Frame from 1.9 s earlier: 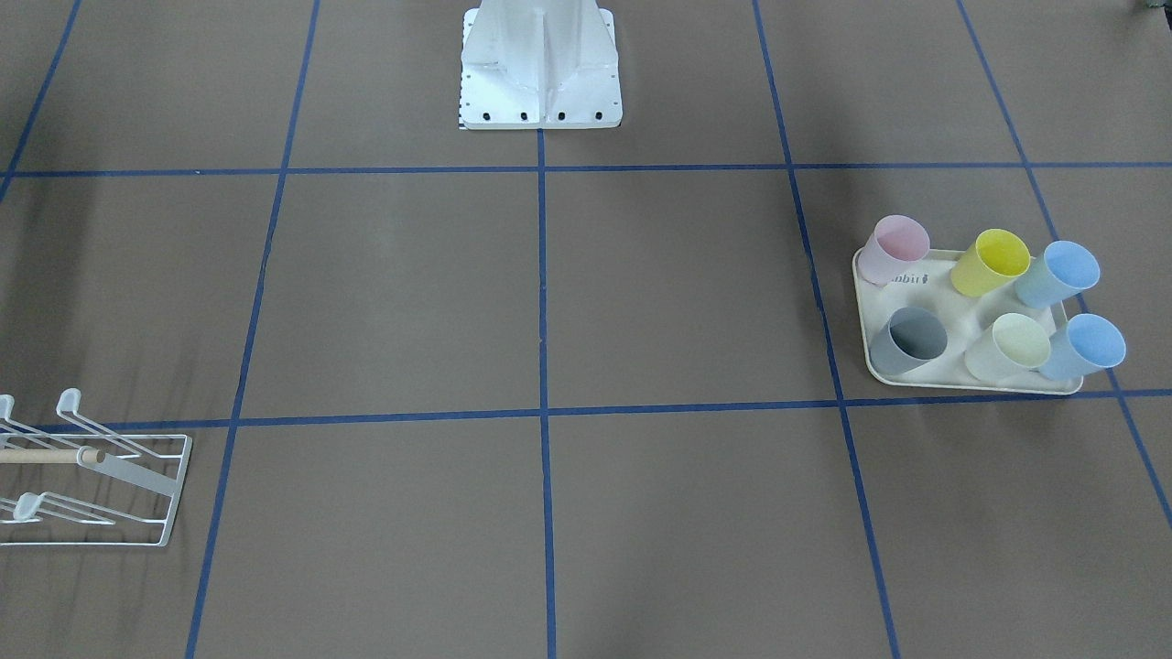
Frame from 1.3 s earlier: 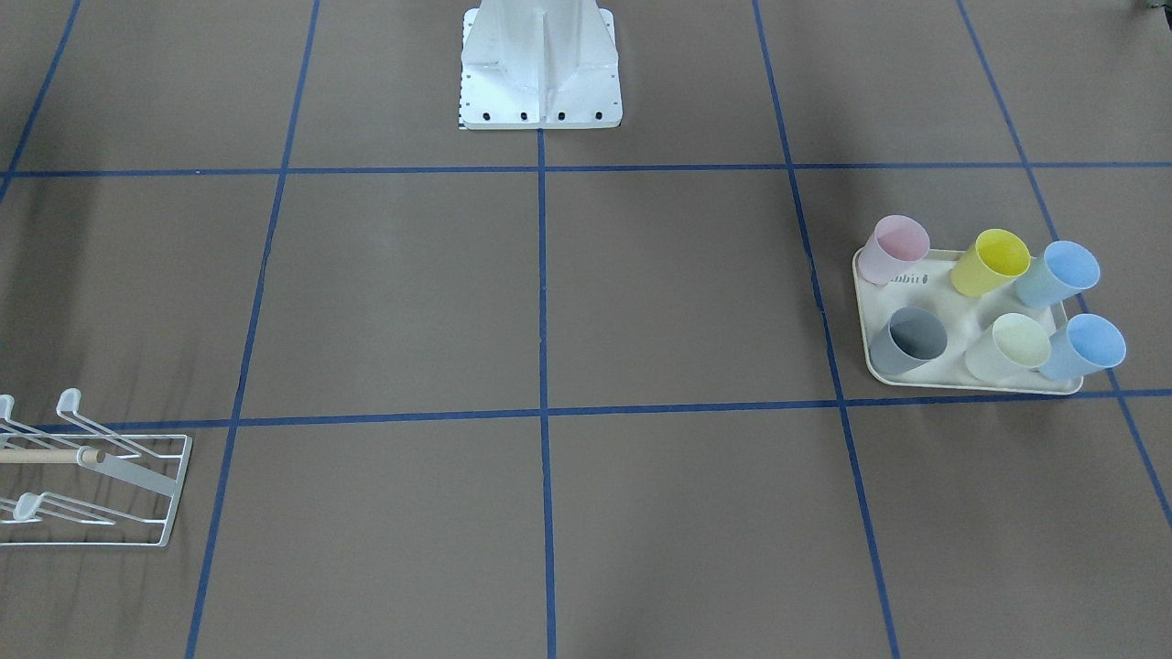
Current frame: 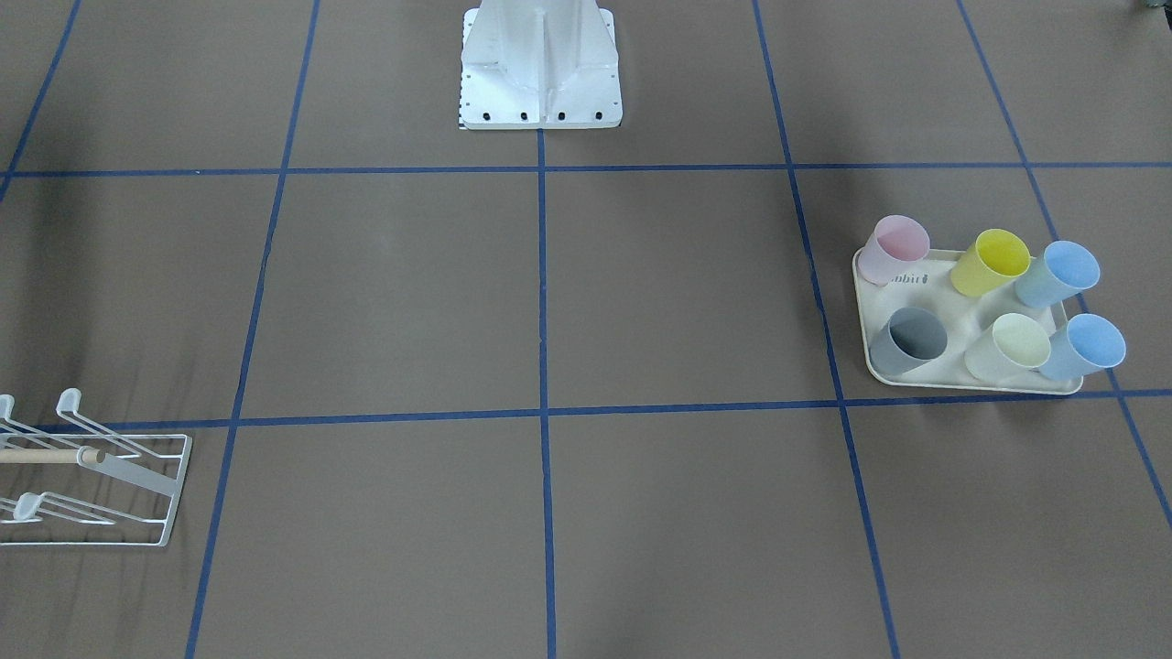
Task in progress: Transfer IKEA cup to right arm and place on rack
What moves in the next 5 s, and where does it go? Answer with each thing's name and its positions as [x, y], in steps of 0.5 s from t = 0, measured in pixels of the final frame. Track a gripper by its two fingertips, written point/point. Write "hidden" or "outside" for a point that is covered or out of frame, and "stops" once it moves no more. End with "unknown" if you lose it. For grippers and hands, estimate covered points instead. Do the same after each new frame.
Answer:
robot's left gripper: outside outside outside outside outside outside/[1146, 321] outside/[1116, 340] outside/[1109, 329] [1155, 348]/[1099, 335] [1132, 352]/[1094, 342] [1117, 353]/[1105, 349]
robot's right gripper: outside outside outside outside outside [124, 280]/[42, 296] [159, 280]/[79, 296] stops

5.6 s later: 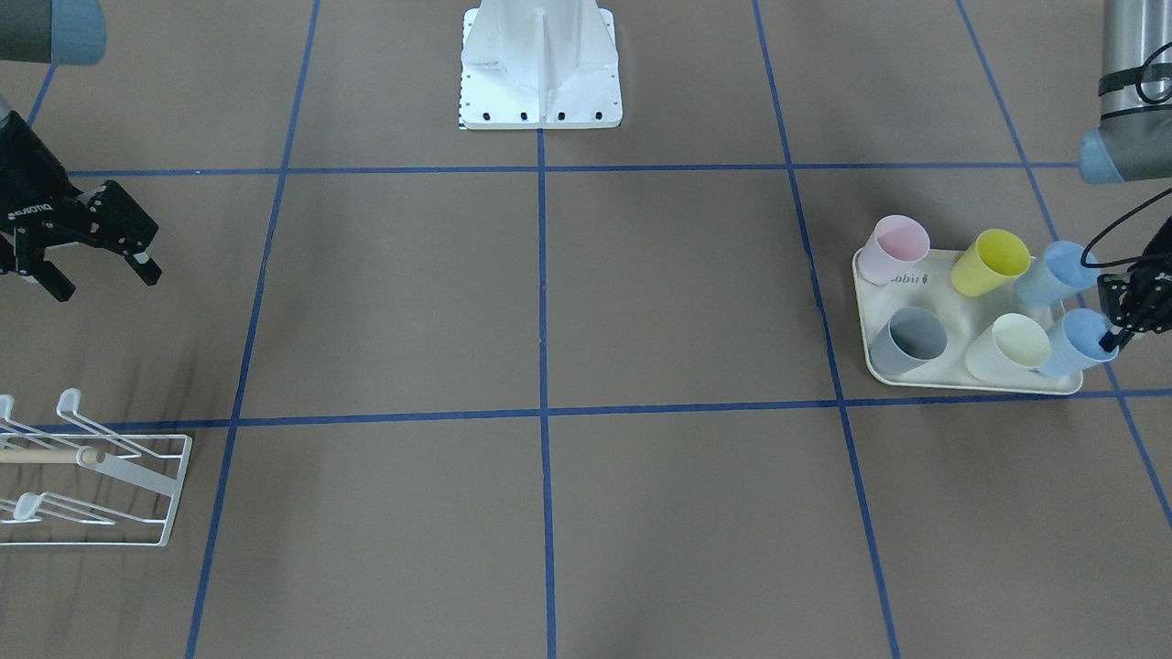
light blue cup: [1077, 342] [1075, 311] [1074, 280] [1053, 246] [890, 192] [728, 138] [647, 106] [636, 92] [640, 69] [632, 64] [616, 69]
robot's left gripper: [1109, 350]/[1107, 350] [1165, 342]/[1163, 342] outside [1101, 256]/[1100, 255] [899, 223]/[899, 221] [742, 164]/[742, 162] [672, 134]/[672, 132] [668, 124]/[668, 122] [662, 98]/[662, 96] [663, 98]/[664, 96] [631, 93]/[631, 91]
robot's right gripper: [155, 281]/[74, 297] [169, 284]/[87, 303] [231, 264]/[158, 297] [334, 218]/[282, 254] [432, 177]/[390, 215] [502, 138]/[471, 178] [539, 114]/[510, 156] [538, 61]/[520, 120] [532, 26]/[523, 99] [518, 53]/[496, 131] [477, 86]/[444, 167]

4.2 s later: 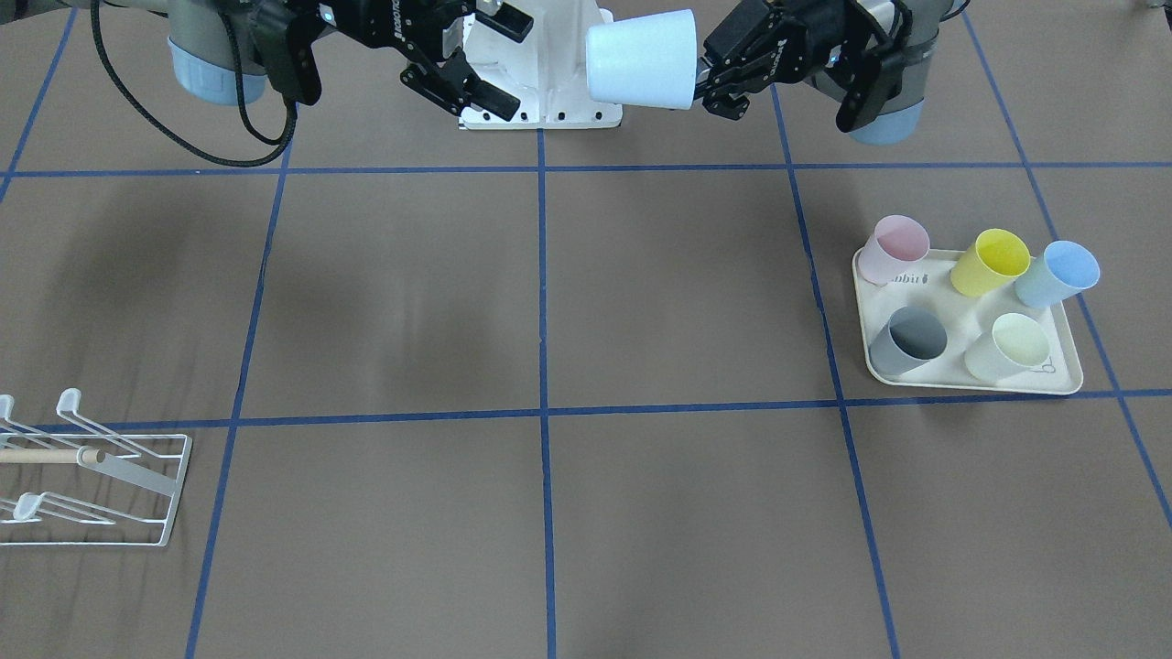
light blue cup: [643, 60] [627, 66] [611, 71] [597, 76] [595, 87] [590, 95] [566, 78] [543, 62] [535, 65] [528, 67] [521, 69]
robot's left gripper: [665, 96]/[666, 94] [655, 101]/[656, 99] [628, 84]/[627, 82] [640, 102]/[638, 101] [623, 113]/[622, 112] [638, 114]/[636, 113] [624, 91]/[622, 89] [587, 80]/[585, 79] [575, 83]/[573, 81] [570, 86]/[569, 85] [566, 93]/[564, 92]
robot's right gripper: [528, 34]/[517, 109] [509, 67]/[485, 142] [465, 93]/[427, 177] [463, 97]/[409, 184] [465, 100]/[413, 179] [497, 79]/[466, 148] [509, 69]/[480, 136] [510, 68]/[481, 135] [513, 64]/[484, 131] stops

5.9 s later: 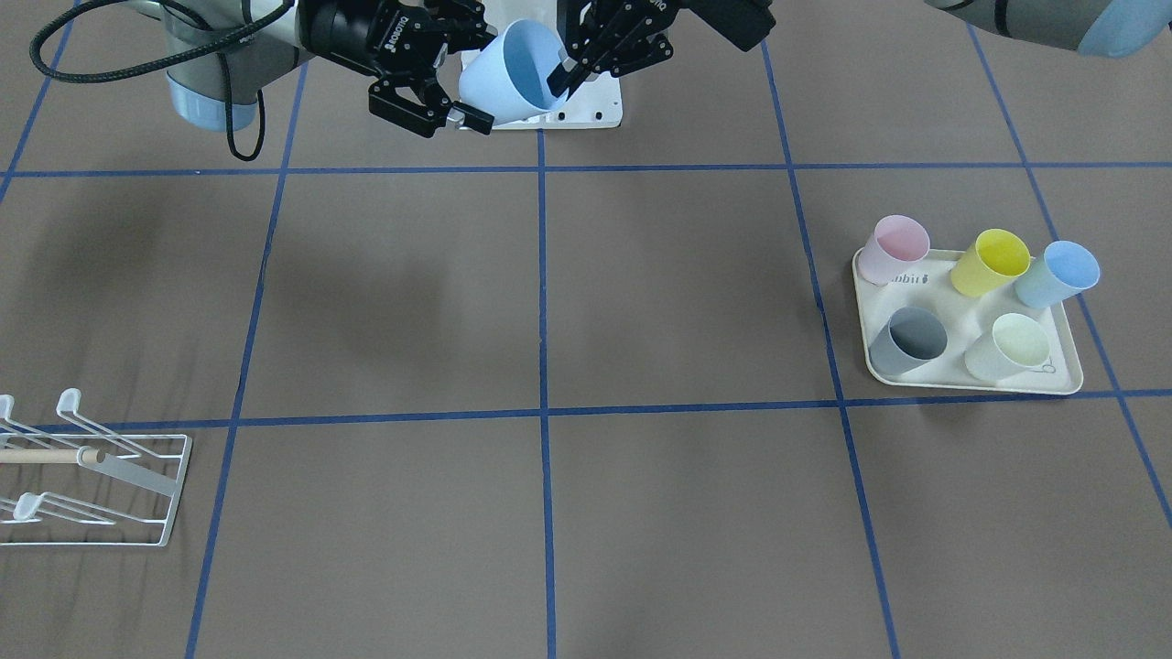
light blue cup: [513, 71] [514, 66] [515, 65] [468, 105] [354, 201] [193, 340] [10, 498] hidden hidden hidden hidden
robot's left gripper: [558, 92]/[557, 91] [557, 90]/[555, 89] [583, 94]/[540, 69] [644, 99]/[574, 54] [734, 148]/[664, 109] [758, 161]/[687, 124] stops
robot's right gripper: [520, 59]/[494, 123] [524, 66]/[503, 118] [524, 65]/[504, 117] [512, 88]/[489, 140] [392, 171]/[350, 228] [206, 311]/[133, 369] outside outside outside outside outside

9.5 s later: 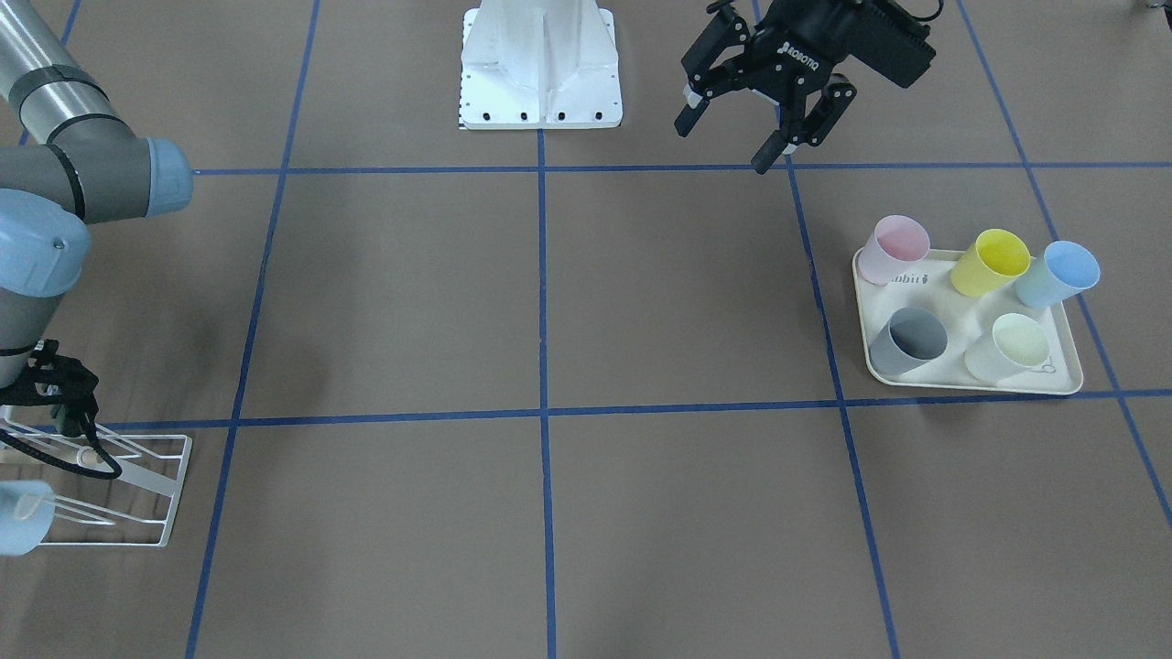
robot's left gripper: [754, 167]/[683, 132] [754, 166]/[683, 130] [780, 167]/[707, 130] [917, 187]/[837, 154] [1085, 249]/[991, 222] outside/[1109, 263] [1167, 267]/[1100, 245] outside/[1112, 254] [1145, 289]/[1084, 274] [1126, 289]/[1069, 273] [1099, 290]/[1071, 281]
robot's right gripper: outside outside outside [130, 298]/[25, 344] [326, 249]/[230, 288] [399, 229]/[310, 267] [403, 227]/[316, 266] [401, 229]/[315, 267] stops

